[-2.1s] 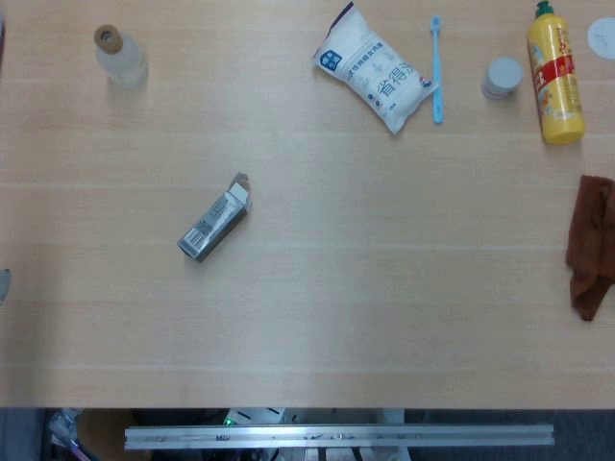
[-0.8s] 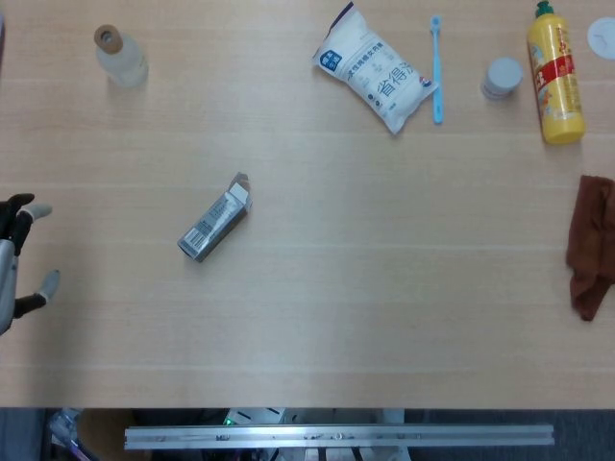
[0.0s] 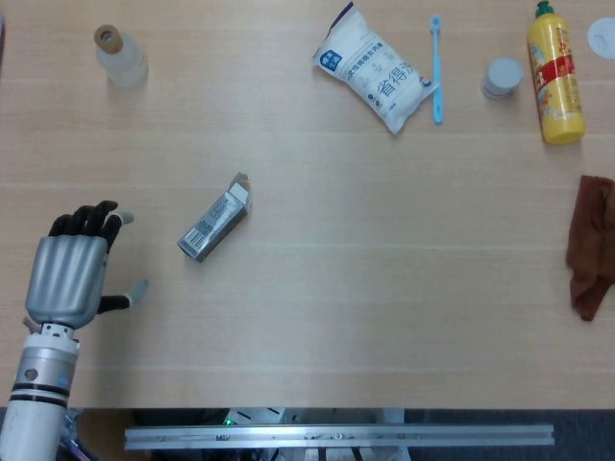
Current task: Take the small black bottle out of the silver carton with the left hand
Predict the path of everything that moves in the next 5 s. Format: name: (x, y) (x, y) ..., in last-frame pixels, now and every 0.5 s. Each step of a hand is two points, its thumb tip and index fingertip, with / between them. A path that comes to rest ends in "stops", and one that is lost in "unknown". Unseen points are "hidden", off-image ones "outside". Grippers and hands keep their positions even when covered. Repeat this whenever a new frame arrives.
silver carton: (215, 221) (215, 221) (215, 221) (215, 221) (216, 220) (218, 223) (218, 231) stops
left robot hand: (144, 283)/(130, 218) (171, 275)/(151, 214) (200, 271)/(182, 212) (209, 264)/(194, 205) (204, 261)/(198, 202) (189, 252)/(185, 193) (177, 250)/(178, 192) (181, 258)/(186, 206) (183, 250)/(188, 205) (183, 248)/(186, 215) (182, 249)/(184, 220)

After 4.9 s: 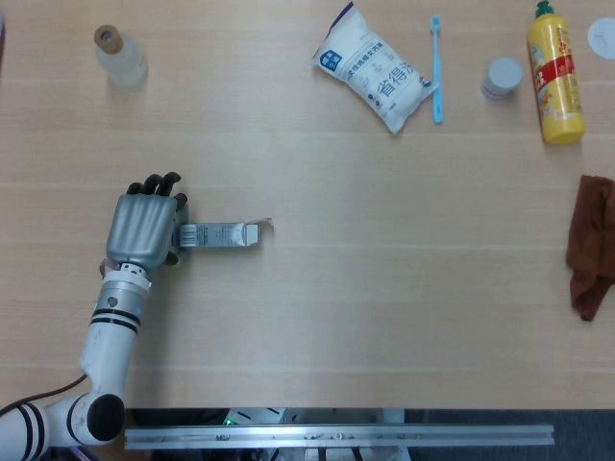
silver carton: (218, 234) (219, 231) (203, 220) (185, 211) (161, 196) (160, 192) (150, 180) (140, 178) stops
left robot hand: (183, 250)/(184, 221) (182, 246)/(184, 217) (168, 239)/(171, 208) (154, 236)/(160, 203) (140, 208)/(151, 182) (139, 201)/(153, 178) (131, 189)/(144, 167) (124, 189)/(138, 166) (120, 188)/(134, 166) stops

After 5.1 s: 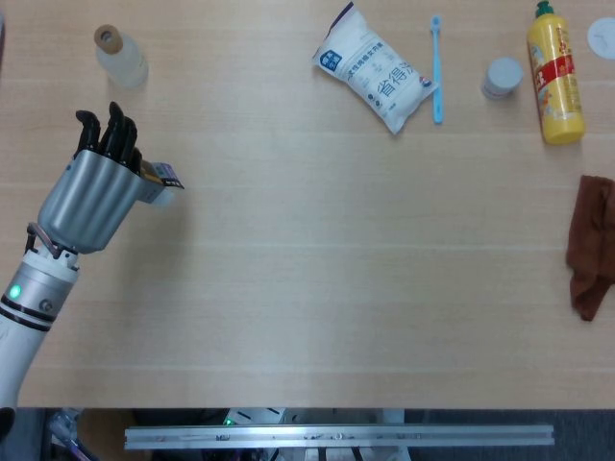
silver carton: (138, 177) (139, 176) (136, 174) (136, 176) (128, 195) (128, 226) (134, 256) (135, 263) stops
small black bottle with red cap: hidden hidden (166, 186) (203, 194) stops
left robot hand: (117, 186)/(132, 163) (115, 186)/(130, 163) (115, 185)/(129, 163) (113, 186)/(127, 163) (92, 213)/(100, 182) (85, 251)/(86, 215) (97, 281)/(94, 245) (99, 280)/(97, 233) (74, 268)/(72, 209) (16, 274)/(12, 221) (11, 277)/(0, 234)

